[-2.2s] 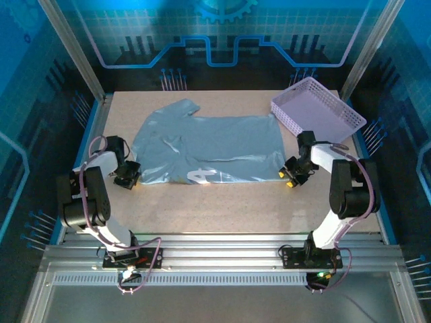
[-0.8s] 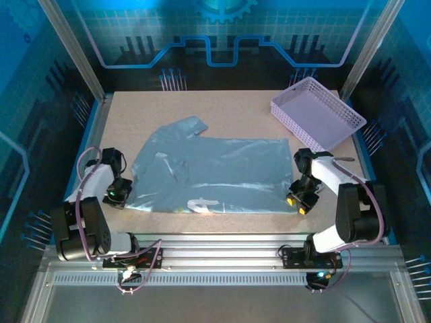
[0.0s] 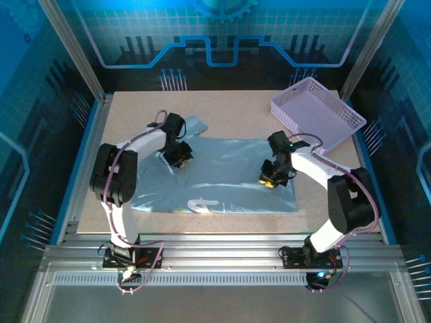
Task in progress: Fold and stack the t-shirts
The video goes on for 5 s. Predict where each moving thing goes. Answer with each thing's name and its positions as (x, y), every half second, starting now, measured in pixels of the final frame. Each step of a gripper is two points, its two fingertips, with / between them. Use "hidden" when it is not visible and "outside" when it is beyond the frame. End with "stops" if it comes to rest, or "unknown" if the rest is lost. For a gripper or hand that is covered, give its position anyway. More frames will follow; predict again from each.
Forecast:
light blue t-shirt: (209, 172) (209, 172) (209, 172) (209, 172) (209, 172) (206, 173) (196, 177) (192, 179) stops
robot's left gripper: (185, 164)/(189, 162) (182, 167)/(189, 163) (185, 168)/(187, 168) (193, 166)/(193, 166) (183, 167)/(195, 168) (151, 192)/(155, 189) (134, 202)/(136, 198) (139, 145)/(147, 137) (156, 123)/(166, 117) (154, 126)/(165, 119) (160, 128)/(172, 122)
robot's right gripper: (262, 182)/(266, 183) (264, 181)/(268, 183) (263, 181)/(268, 183) (264, 180)/(268, 183) (262, 181)/(268, 184) (265, 191)/(270, 194) (252, 197)/(258, 200) (255, 160)/(265, 164) (266, 142)/(275, 145) (270, 147)/(272, 147) (270, 147)/(270, 147)

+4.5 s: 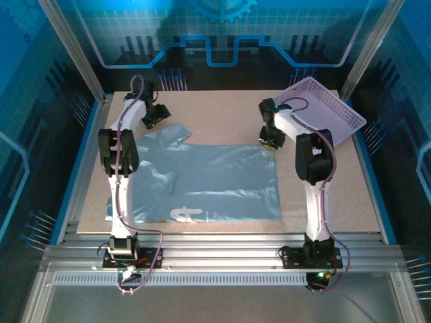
light blue t-shirt: (192, 179) (192, 179) (192, 179) (192, 180) (193, 186) (193, 193) (193, 195) stops
robot's left gripper: (154, 125)/(166, 118) (158, 128)/(170, 122) (166, 130)/(178, 127) (168, 132)/(168, 132) (150, 147)/(150, 147) (136, 183)/(136, 183) (134, 190)/(134, 190) (136, 205)/(137, 205) (135, 201)/(143, 194) (144, 179)/(150, 175) (145, 182)/(149, 180)
robot's right gripper: (269, 146)/(273, 148) (270, 147)/(270, 147) (270, 147)/(270, 147) (269, 147)/(269, 147) (270, 145)/(270, 145) (275, 162)/(275, 162) (273, 173)/(274, 173) (274, 182)/(283, 184) (270, 180)/(277, 183) (271, 175)/(275, 176) (281, 177)/(281, 177)

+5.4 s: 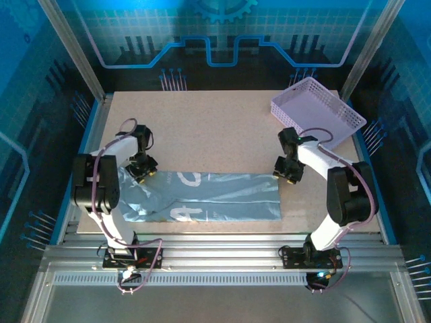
light blue t-shirt: (193, 196) (194, 196) (211, 191) (216, 189) (214, 189) (214, 189) (214, 189) (214, 181) (214, 171) (214, 161) (214, 161)
robot's left gripper: (142, 180)/(149, 176) (122, 174)/(129, 167) (132, 170)/(138, 162) (143, 172)/(148, 167) (140, 173)/(140, 173) (149, 174)/(153, 171) (168, 197)/(172, 194) (164, 187)/(169, 184) (163, 157)/(168, 154) (169, 169)/(175, 166) (177, 174)/(182, 172)
robot's right gripper: (279, 176)/(287, 180) (248, 179)/(257, 181) (268, 170)/(277, 174) (264, 158)/(274, 161) (260, 163)/(270, 166) (247, 164)/(257, 166) (237, 162)/(247, 164) (234, 167)/(243, 169) (231, 144)/(241, 148) (233, 140)/(243, 144) (235, 146)/(245, 150)

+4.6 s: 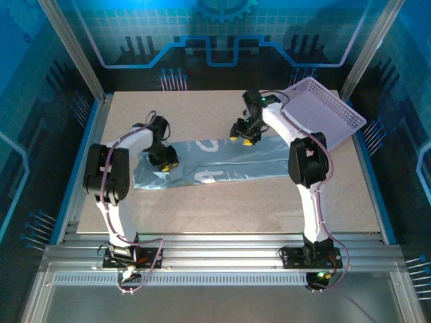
robot's left gripper: (169, 169)/(175, 166) (177, 173)/(182, 172) (179, 193)/(187, 192) (181, 164)/(187, 162) (186, 185)/(191, 184) (163, 176)/(173, 171) (176, 184)/(183, 178) (176, 185)/(176, 185) (154, 197)/(155, 197) (141, 193)/(149, 185) (145, 176)/(151, 170)
robot's right gripper: (233, 140)/(243, 144) (235, 146)/(245, 150) (237, 149)/(247, 152) (238, 149)/(249, 153) (240, 148)/(250, 152) (240, 148)/(250, 152) (233, 149)/(242, 153) (228, 147)/(236, 152) (226, 148)/(235, 153) stops

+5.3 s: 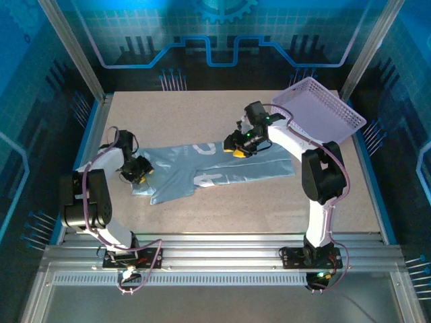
light blue t-shirt: (210, 167) (210, 167) (210, 167) (210, 167) (211, 166) (211, 166) (211, 166) (211, 166) (216, 155) (221, 154) (222, 155)
robot's left gripper: (144, 178)/(150, 173) (144, 182)/(150, 176) (147, 178)/(148, 177) (146, 167)/(146, 167) (145, 156)/(146, 156) (146, 148)/(146, 148) (136, 162)/(144, 157) (164, 167)/(168, 163) (176, 137)/(179, 133) (195, 121)/(199, 115) (190, 134)/(191, 129)
robot's right gripper: (225, 151)/(233, 155) (224, 150)/(233, 154) (224, 150)/(233, 154) (224, 150)/(233, 154) (224, 150)/(233, 154) (224, 150)/(233, 154) (233, 152)/(242, 156) (265, 154)/(272, 156) (261, 174)/(269, 177) (235, 170)/(245, 173) (227, 146)/(234, 148)

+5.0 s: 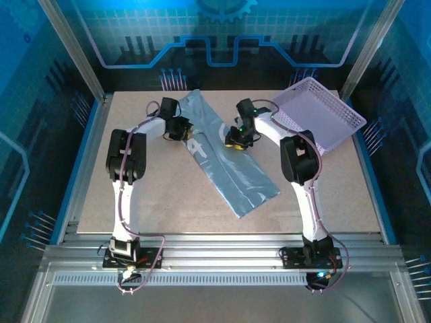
light blue t-shirt: (222, 155) (227, 158) (227, 158) (226, 157) (225, 155) (225, 150) (225, 146) (224, 138) (224, 132) stops
robot's left gripper: (189, 134)/(191, 130) (209, 125)/(211, 121) (212, 122)/(217, 113) (195, 190)/(205, 182) (203, 224)/(213, 219) (207, 222)/(210, 221) (210, 208)/(210, 208) (205, 169)/(206, 169) (208, 135)/(210, 132) (197, 156)/(203, 148) (201, 176)/(205, 168)
robot's right gripper: (227, 145)/(234, 147) (238, 156)/(245, 159) (242, 151)/(252, 156) (252, 187)/(264, 192) (246, 211)/(258, 216) (247, 214)/(255, 217) (251, 208)/(251, 208) (244, 167)/(244, 167) (240, 135)/(242, 136) (246, 143)/(258, 149) (246, 164)/(255, 171)

